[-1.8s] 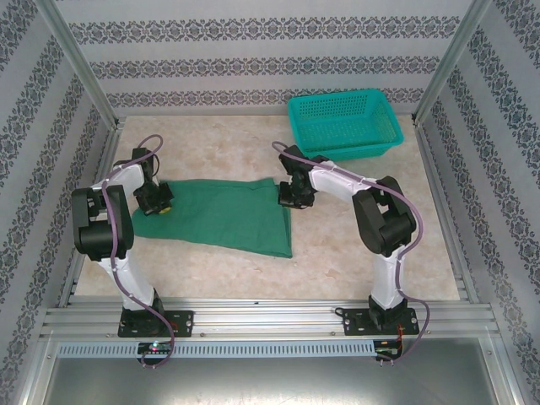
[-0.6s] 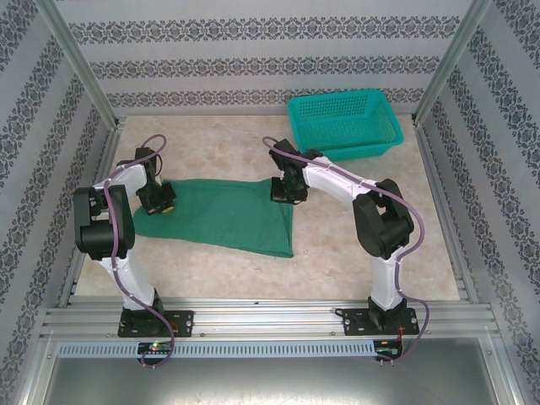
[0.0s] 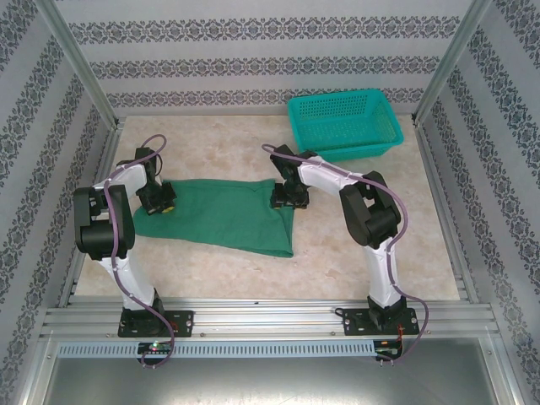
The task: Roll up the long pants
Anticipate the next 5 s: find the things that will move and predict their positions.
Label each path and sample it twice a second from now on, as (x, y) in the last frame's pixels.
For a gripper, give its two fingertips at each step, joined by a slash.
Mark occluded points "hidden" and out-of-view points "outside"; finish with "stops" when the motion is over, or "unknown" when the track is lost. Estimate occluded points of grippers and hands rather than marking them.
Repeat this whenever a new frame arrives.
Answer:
green long pants: (222, 215) (225, 216) (226, 216) (227, 216) (230, 214) (230, 213) (230, 212) (230, 212) (231, 211) (232, 207) (232, 202)
robot's left gripper: (170, 209)/(170, 209) (171, 209)/(171, 209) (173, 207)/(173, 207) (173, 207)/(173, 207) (182, 199)/(182, 199) (216, 153)/(216, 153) (214, 135)/(238, 130) (213, 155)/(217, 154) (217, 181)/(217, 181) (228, 174)/(231, 174) (209, 184)/(230, 188)
robot's right gripper: (279, 207)/(295, 208) (297, 208)/(298, 208) (325, 205)/(334, 208) (284, 215)/(302, 217) (307, 219)/(307, 219) (271, 254)/(272, 254) (243, 259)/(271, 243) (281, 221)/(282, 221) (264, 226)/(264, 226) (258, 236)/(258, 236) (269, 210)/(299, 203)

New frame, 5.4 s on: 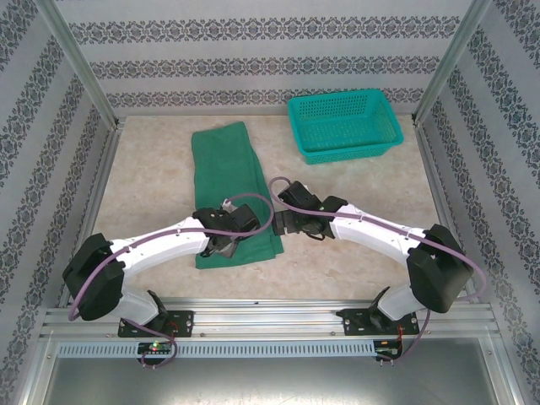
green long pants: (231, 198) (233, 197) (235, 196) (243, 195) (250, 195) (257, 194) (257, 194) (257, 194) (257, 191) (254, 185) (251, 183)
robot's left gripper: (204, 232)/(225, 243) (191, 220)/(215, 227) (190, 226)/(213, 229) (222, 222)/(243, 234) (253, 243)/(262, 265) (269, 255)/(274, 275) (260, 244)/(268, 263) (275, 249)/(276, 252) (273, 247)/(274, 247) (265, 228)/(265, 228) (257, 214)/(257, 214)
robot's right gripper: (280, 223)/(309, 218) (263, 228)/(287, 224) (273, 221)/(273, 221) (286, 219)/(300, 221) (310, 209)/(334, 220) (308, 210)/(332, 222) (307, 210)/(330, 222) (308, 211)/(330, 222) (312, 203)/(336, 214) (312, 197)/(332, 204) (295, 201)/(295, 201)

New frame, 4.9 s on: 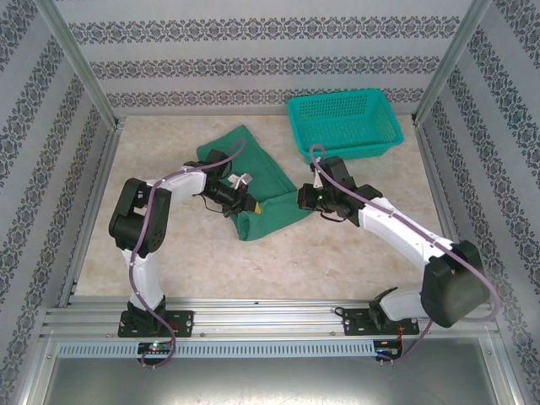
green long pants: (251, 183) (251, 183) (251, 183) (253, 181) (258, 178) (261, 177) (263, 174) (266, 183) (265, 206) (261, 210) (256, 206)
robot's left gripper: (259, 214)/(259, 214) (248, 220)/(251, 218) (251, 216)/(254, 218) (235, 225)/(239, 228) (243, 228)/(253, 241) (258, 224)/(262, 242) (255, 212)/(259, 229) (262, 220)/(263, 222) (271, 248)/(273, 250) (262, 230)/(263, 229) (263, 235)/(264, 234)
robot's right gripper: (301, 197)/(301, 198) (273, 200)/(274, 200) (270, 206)/(271, 206) (272, 207)/(272, 207) (279, 208)/(279, 208) (284, 208)/(284, 208) (285, 207)/(286, 207) (301, 198)/(301, 199) (321, 192)/(325, 194) (318, 191)/(322, 192) (283, 198)/(284, 199)

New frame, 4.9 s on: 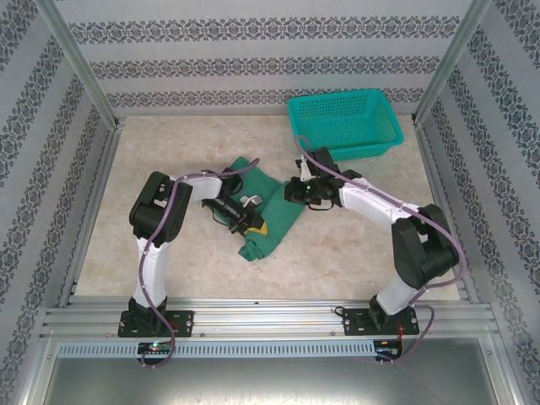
green long pants: (257, 207) (251, 201) (251, 200) (251, 200) (251, 199) (260, 218) (249, 217) (248, 220) (246, 223) stops
robot's left gripper: (263, 235)/(264, 234) (241, 219)/(257, 220) (253, 218)/(266, 242) (255, 224)/(265, 246) (263, 232)/(265, 236) (269, 237)/(271, 238) (254, 231)/(256, 229) (244, 225)/(247, 225) (251, 247)/(254, 247) (258, 249)/(261, 249) (258, 249)/(261, 250)
robot's right gripper: (287, 196)/(289, 196) (273, 202)/(274, 202) (272, 202)/(273, 202) (272, 201)/(273, 201) (275, 200)/(275, 200) (296, 171)/(305, 175) (286, 189)/(287, 189) (273, 190)/(288, 195) (261, 201)/(275, 205) (272, 207)/(289, 207) (269, 220)/(288, 222)

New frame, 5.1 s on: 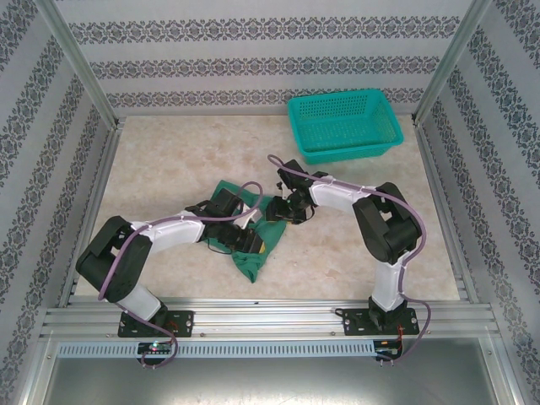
green long pants: (246, 227) (248, 225) (251, 224) (256, 223) (266, 225) (265, 227) (261, 232) (260, 233) (260, 232) (268, 230) (279, 227)
robot's left gripper: (258, 249)/(262, 250) (229, 224)/(255, 238) (264, 237)/(274, 266) (262, 227)/(271, 250) (275, 241)/(277, 245) (281, 239)/(283, 239) (272, 245)/(274, 243) (270, 242)/(272, 240) (251, 220)/(273, 236) (263, 239)/(277, 266) (279, 241)/(281, 245)
robot's right gripper: (270, 220)/(283, 222) (282, 222)/(285, 224) (279, 226)/(282, 227) (289, 230)/(293, 232) (294, 218)/(307, 226) (300, 192)/(315, 201) (286, 212)/(307, 224) (276, 228)/(279, 230) (280, 228)/(284, 230) (281, 228)/(286, 231) (299, 224)/(303, 228)

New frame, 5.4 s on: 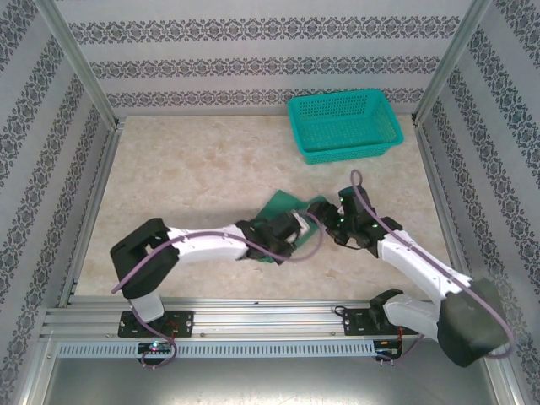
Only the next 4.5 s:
green long pants: (287, 225) (279, 226) (274, 226) (269, 226) (262, 229) (259, 233) (278, 214) (301, 126) (328, 117) (339, 123)
robot's left gripper: (284, 243)/(288, 248) (281, 240)/(284, 241) (275, 234)/(276, 233) (270, 231)/(271, 229) (263, 234)/(266, 233) (246, 223)/(256, 224) (238, 220)/(248, 220) (243, 222)/(252, 221) (246, 210)/(254, 209) (246, 214)/(254, 212)
robot's right gripper: (309, 215)/(326, 229) (305, 203)/(325, 219) (275, 219)/(298, 231) (262, 220)/(286, 232) (268, 227)/(270, 228) (266, 231)/(271, 233) (282, 207)/(288, 210) (304, 122)/(309, 127) (336, 99)/(339, 104) (346, 123)/(348, 128)

